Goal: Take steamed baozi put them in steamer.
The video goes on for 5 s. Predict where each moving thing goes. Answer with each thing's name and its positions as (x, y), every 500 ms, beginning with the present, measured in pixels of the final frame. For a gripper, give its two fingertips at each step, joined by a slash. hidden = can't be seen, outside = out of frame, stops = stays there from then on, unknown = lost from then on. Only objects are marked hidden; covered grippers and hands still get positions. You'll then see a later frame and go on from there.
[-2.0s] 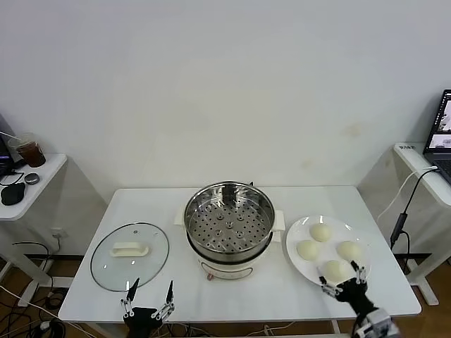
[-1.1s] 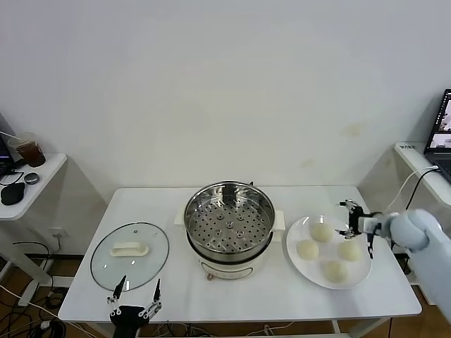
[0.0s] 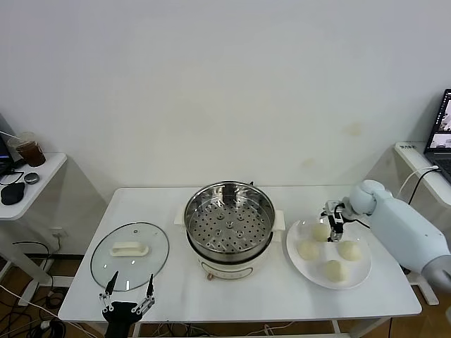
white steamed baozi: (321, 232) (319, 232) (321, 228) (301, 201) (275, 177) (252, 190) (228, 204) stops
robot's left gripper: (117, 272)/(151, 275) (118, 272)/(151, 274) (118, 271)/(152, 274) (117, 267)/(151, 270) (108, 264)/(143, 266) (101, 263)/(137, 265) (101, 263)/(136, 264) (102, 263)/(138, 265) (98, 258)/(134, 259) stops
robot's right gripper: (320, 221)/(325, 242) (318, 224)/(322, 241) (320, 222)/(324, 237) (307, 185)/(314, 200) (249, 173)/(261, 188) (219, 199)/(236, 207) (220, 204)/(239, 209) (216, 199)/(239, 205) (236, 170)/(257, 188) (312, 195)/(324, 220) (329, 229)/(339, 254)

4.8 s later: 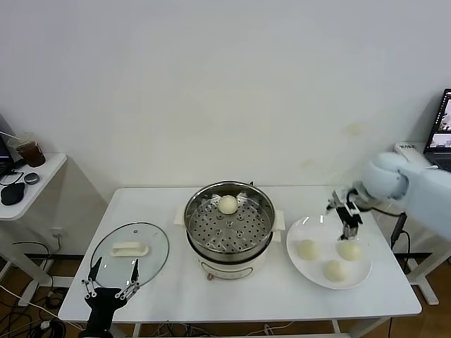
white steamed baozi: (308, 249) (308, 249) (308, 249) (308, 248) (313, 237) (309, 201) (245, 204) (232, 209) (219, 213) (208, 217) (208, 217)
robot's left gripper: (101, 258)/(136, 260) (97, 263)/(132, 264) (93, 263)/(129, 265) (94, 263)/(129, 264) (94, 261)/(130, 262) (100, 254)/(135, 256) (94, 255)/(129, 257) (89, 256)/(125, 256) (84, 255)/(120, 256) (81, 255)/(118, 255) (87, 253)/(123, 254)
robot's right gripper: (328, 219)/(338, 244) (322, 235)/(331, 259) (306, 235)/(314, 258) (305, 241)/(311, 257) (312, 233)/(316, 245) (300, 192)/(304, 205) (242, 199)/(245, 213) (212, 206)/(214, 220) (208, 210)/(209, 225) (215, 199)/(218, 223) (284, 202)/(296, 227)

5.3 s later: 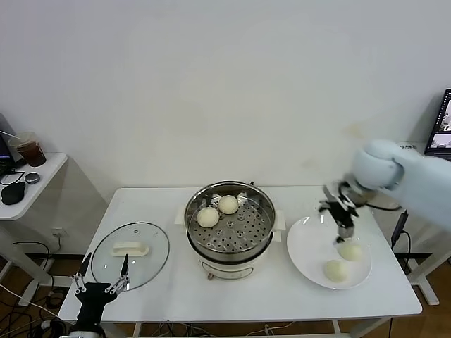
white steamed baozi: (335, 270) (335, 270) (336, 270) (332, 262) (307, 232) (282, 202) (242, 207) (226, 227) (224, 232) stops
robot's left gripper: (90, 253)/(125, 254) (87, 255)/(123, 257) (81, 258)/(118, 259) (80, 258)/(117, 259) (81, 255)/(117, 255) (83, 251)/(119, 252) (77, 253)/(115, 253) (73, 255)/(110, 254) (72, 255)/(109, 255) (72, 255)/(109, 255) (76, 250)/(113, 250)
robot's right gripper: (322, 220)/(335, 246) (341, 249)/(353, 275) (336, 257)/(346, 282) (334, 261)/(340, 277) (334, 246)/(339, 259) (296, 188)/(302, 202) (236, 203)/(247, 214) (220, 226)/(234, 231) (217, 230)/(234, 234) (216, 221)/(242, 229) (265, 195)/(284, 216)

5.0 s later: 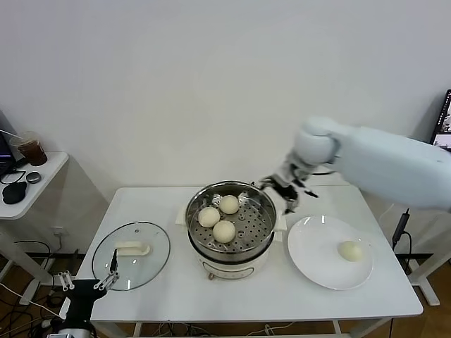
white steamed baozi: (350, 251) (350, 251) (350, 251) (350, 251) (336, 232) (320, 209) (294, 197) (253, 203) (247, 213) stops
robot's right gripper: (265, 195)/(284, 216) (332, 212)/(343, 237) (355, 231)/(363, 255) (352, 238)/(358, 261) (348, 243)/(351, 256) (339, 217)/(341, 229) (283, 188)/(285, 201) (255, 198)/(256, 211) (248, 208)/(249, 220) (246, 209)/(247, 225) (250, 197)/(251, 222)

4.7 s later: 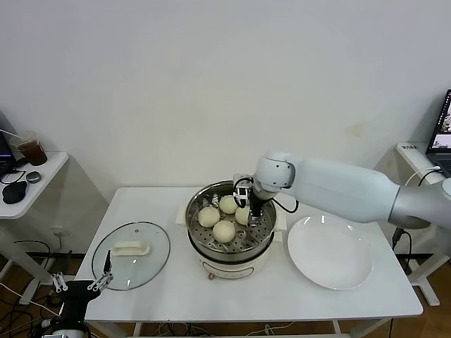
glass lid with white handle: (130, 256) (130, 256) (130, 256) (130, 256) (130, 256) (130, 256) (130, 256) (130, 256) (124, 254) (113, 249) (141, 231)
robot's left gripper: (70, 251)/(108, 251) (73, 250)/(110, 250) (80, 251)/(117, 251) (83, 250)/(120, 251) (87, 254)/(115, 266) (120, 249)/(126, 264) (128, 235)/(130, 251) (128, 231)/(128, 242) (125, 236)/(125, 238) (110, 228)/(111, 229) (108, 197)/(110, 199)
robot's right gripper: (247, 204)/(247, 227) (254, 192)/(253, 218) (262, 167)/(250, 194) (320, 183)/(292, 199) (391, 234)/(356, 237) (406, 253)/(370, 252) (406, 260)/(370, 258) (406, 262)/(370, 261) (401, 263)/(366, 261) (385, 264)/(352, 265) (363, 266)/(333, 269)

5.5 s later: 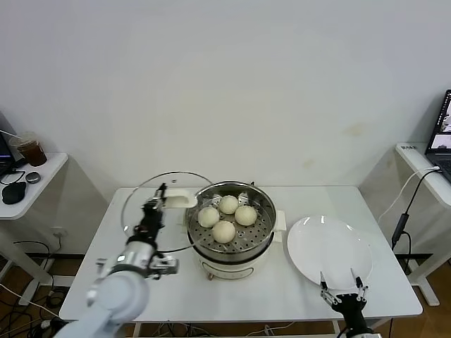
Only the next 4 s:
glass lid with white handle: (169, 212) (200, 214) (230, 216) stops
robot's left gripper: (162, 185)/(163, 187) (208, 182)/(208, 185) (226, 190)/(226, 192) (226, 191)/(226, 194) (228, 193)/(228, 195) (231, 194)/(232, 199) (217, 194)/(227, 213) (156, 232)/(190, 244) (119, 274)/(153, 275)
robot's right gripper: (354, 268)/(325, 271) (350, 269)/(320, 272) (350, 269)/(320, 272) (350, 270)/(320, 273) (348, 270)/(319, 273) (346, 271)/(317, 274) (346, 272)/(318, 275) (342, 274)/(314, 277) (336, 274)/(308, 279)

